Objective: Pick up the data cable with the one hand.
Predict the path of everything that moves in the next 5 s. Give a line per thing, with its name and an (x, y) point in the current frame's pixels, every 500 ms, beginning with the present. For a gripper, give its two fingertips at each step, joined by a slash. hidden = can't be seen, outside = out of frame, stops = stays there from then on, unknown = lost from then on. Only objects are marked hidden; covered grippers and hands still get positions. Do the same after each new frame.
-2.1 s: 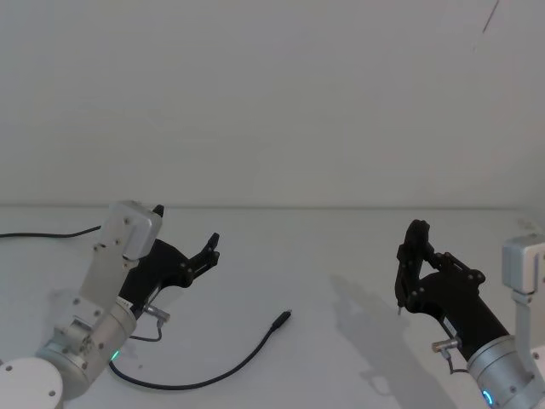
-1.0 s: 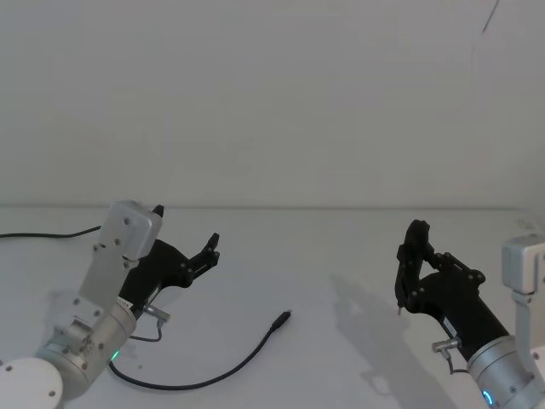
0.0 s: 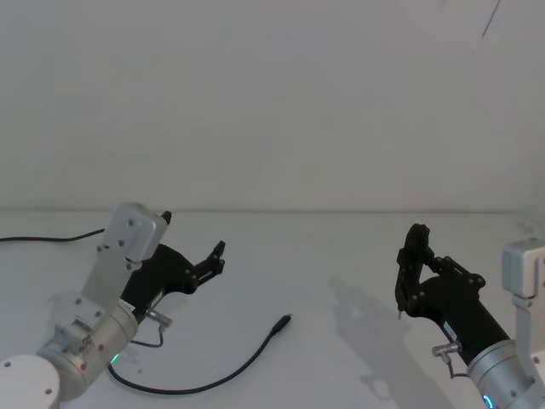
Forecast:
robot's left gripper: (172, 211)/(224, 242) (196, 234)/(241, 271) (205, 280)/(240, 328) (191, 332)/(214, 391) (180, 347)/(201, 407) (182, 336)/(209, 393) (183, 341)/(211, 395) (193, 330)/(224, 379) (196, 338)/(227, 387) (194, 344)/(225, 391) (190, 346)/(223, 391)

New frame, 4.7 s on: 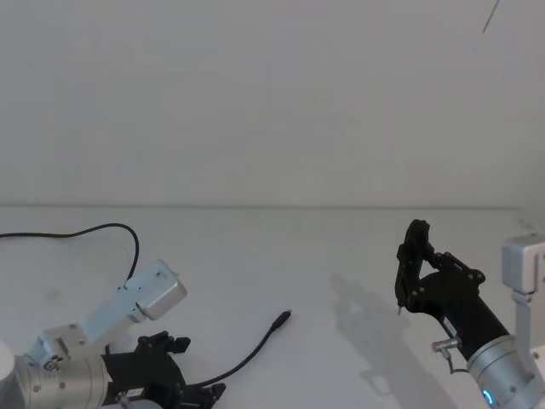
black data cable: (128, 310) (128, 310) (121, 306) (118, 304) (119, 304) (123, 299) (127, 291) (131, 284) (133, 280) stops
black voltage tester pen: (410, 262) (410, 262) (410, 264) (410, 265) (411, 260) (411, 245) (406, 226) (391, 212) (390, 193) (394, 178) (397, 166)
robot's left gripper: (192, 345)/(224, 392) (192, 349)/(221, 389) (198, 359)/(213, 378) (201, 367)/(204, 371) (202, 366)/(205, 370) (211, 352)/(213, 356) (221, 332)/(223, 337) (232, 313)/(234, 319) (237, 307)/(239, 313) stops
robot's right gripper: (404, 249)/(421, 245) (404, 249)/(421, 245) (404, 249)/(421, 245) (404, 249)/(421, 245) (405, 247)/(421, 243) (410, 224)/(426, 221) (406, 205)/(420, 204) (389, 191)/(403, 190) (383, 170)/(397, 168) (393, 157)/(407, 153) (393, 147)/(408, 142)

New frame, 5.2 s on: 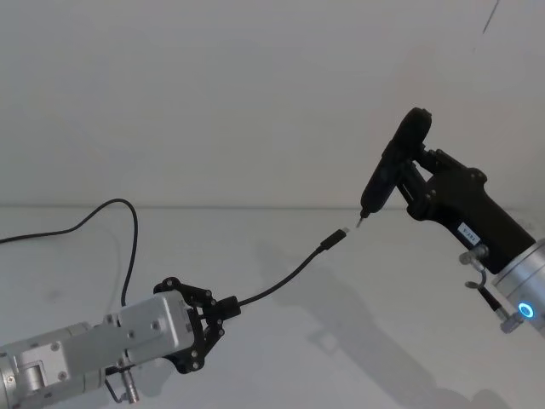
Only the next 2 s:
black voltage tester pen: (396, 161) (391, 163) (386, 164) (382, 166) (381, 169)
robot's right gripper: (392, 145)/(407, 140) (386, 147)/(401, 142) (381, 148)/(396, 143) (377, 148)/(392, 143) (376, 148)/(391, 142)

